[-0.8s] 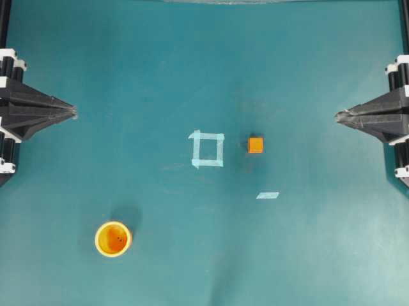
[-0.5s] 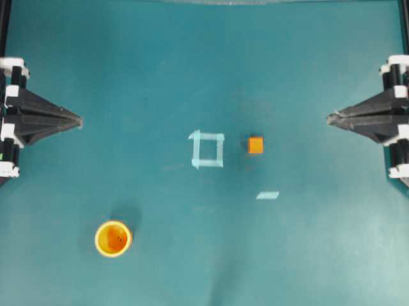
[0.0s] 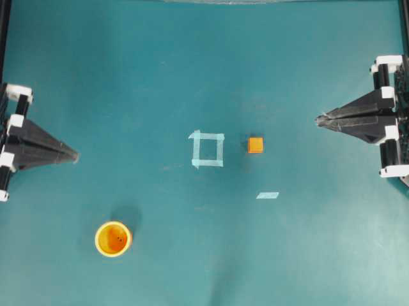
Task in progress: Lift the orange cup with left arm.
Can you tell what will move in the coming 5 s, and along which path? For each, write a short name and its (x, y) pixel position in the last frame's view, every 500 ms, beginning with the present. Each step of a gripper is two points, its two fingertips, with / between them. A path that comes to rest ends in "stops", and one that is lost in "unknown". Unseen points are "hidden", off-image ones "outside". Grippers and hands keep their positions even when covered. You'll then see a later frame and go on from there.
orange cup: (114, 239) (114, 239) (114, 239) (114, 239) (114, 239) (114, 239) (115, 241) (117, 243) (119, 244) (120, 245) (122, 246)
robot's left gripper: (89, 162)/(87, 168) (93, 172)/(85, 195) (92, 171)/(79, 206) (94, 200)/(79, 234) (106, 223)/(88, 264) (114, 225)/(99, 264) (123, 229)/(108, 269) (132, 230)/(116, 271) (138, 232)/(122, 274) (139, 233)/(123, 273) (140, 236)/(124, 272)

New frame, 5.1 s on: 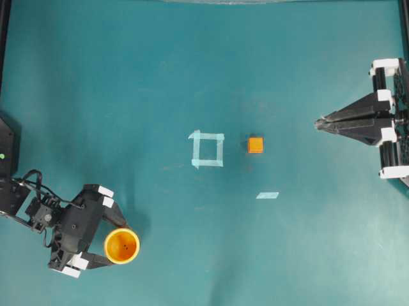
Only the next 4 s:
orange cup: (122, 246) (122, 247) (123, 248) (125, 249) (123, 245) (116, 239) (111, 233) (112, 230) (112, 229)
robot's left gripper: (141, 236)/(124, 272) (141, 237)/(124, 273) (147, 237)/(128, 280) (149, 240)/(132, 279) (151, 240)/(134, 278) (143, 232)/(124, 272) (143, 225)/(123, 267) (145, 222)/(125, 264) (145, 222)/(125, 264)

